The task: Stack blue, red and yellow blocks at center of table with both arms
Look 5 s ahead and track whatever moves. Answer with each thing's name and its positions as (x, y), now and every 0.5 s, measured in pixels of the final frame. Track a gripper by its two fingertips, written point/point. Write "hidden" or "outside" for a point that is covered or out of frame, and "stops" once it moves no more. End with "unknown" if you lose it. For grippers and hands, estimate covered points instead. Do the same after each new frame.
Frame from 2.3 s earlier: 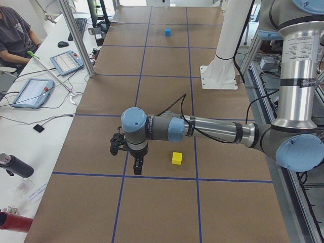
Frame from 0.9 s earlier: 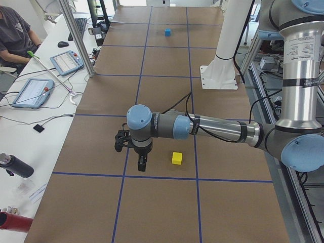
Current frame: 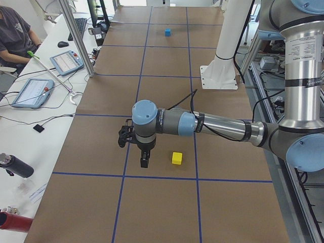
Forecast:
blue block: (168, 32) (168, 32) (168, 32) (168, 32) (168, 32) (168, 32) (168, 32) (168, 33) (168, 33) (167, 33) (162, 38)
robot's right gripper: (165, 6)/(164, 1) (166, 10)/(165, 5) (165, 19)/(165, 15) (168, 27)/(168, 23) (168, 31)/(168, 26) (168, 33)/(168, 29) (168, 34)/(168, 29) (169, 35)/(169, 30) (169, 35)/(169, 31) (168, 35)/(168, 33) (164, 37)/(164, 35)

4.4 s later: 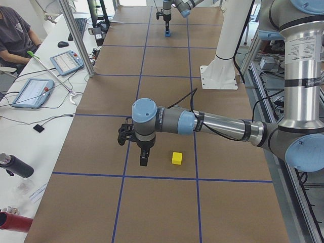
blue block: (168, 33) (163, 38) (158, 43) (156, 53) (154, 62) (153, 68) (153, 69) (153, 71) stops
robot's right gripper: (168, 35)/(168, 33) (165, 37)/(165, 34) (159, 46)/(159, 43) (154, 61)/(155, 57) (152, 68)/(153, 65) (154, 71)/(155, 67) (153, 72)/(154, 68) (153, 74)/(154, 70) stops

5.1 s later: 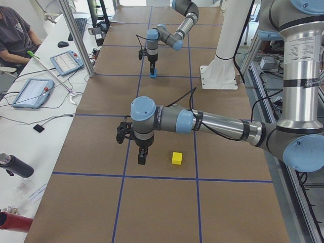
robot's left gripper: (143, 162)/(147, 145) (143, 161)/(147, 144) (143, 161)/(147, 144) (143, 159)/(146, 142) (147, 147)/(147, 132) (145, 137)/(142, 125) (144, 131)/(139, 121) (143, 129)/(138, 119) (144, 132)/(139, 122) (143, 135)/(138, 124) (144, 137)/(138, 127)
robot's right gripper: (153, 76)/(154, 72) (154, 76)/(154, 72) (153, 77)/(154, 72) (152, 74)/(153, 68) (154, 54)/(154, 49) (158, 43)/(158, 38) stops

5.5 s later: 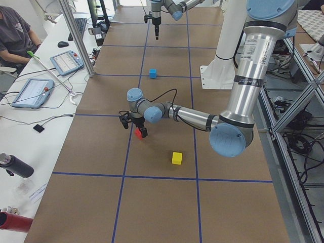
red block: (140, 133) (140, 133) (139, 127) (138, 113) (137, 98) (139, 84) (145, 73) (148, 68) (149, 67) stops
robot's left gripper: (144, 137)/(138, 127) (144, 137)/(138, 127) (143, 137)/(137, 128) (141, 133)/(137, 127) (136, 107)/(133, 101) (143, 83)/(142, 78) (147, 73)/(147, 69) (148, 70)/(149, 65) (149, 70)/(150, 65) stops

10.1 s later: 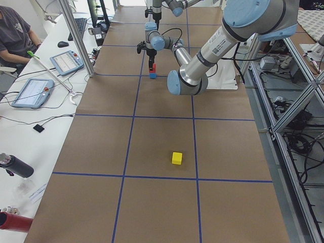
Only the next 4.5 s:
robot's left gripper: (151, 71)/(153, 64) (155, 72)/(157, 64) (161, 96)/(163, 87) (163, 141)/(167, 129) (164, 169)/(168, 155) (163, 166)/(165, 151) (171, 162)/(172, 148) (175, 164)/(176, 150) (175, 164)/(177, 151) (176, 162)/(177, 154)

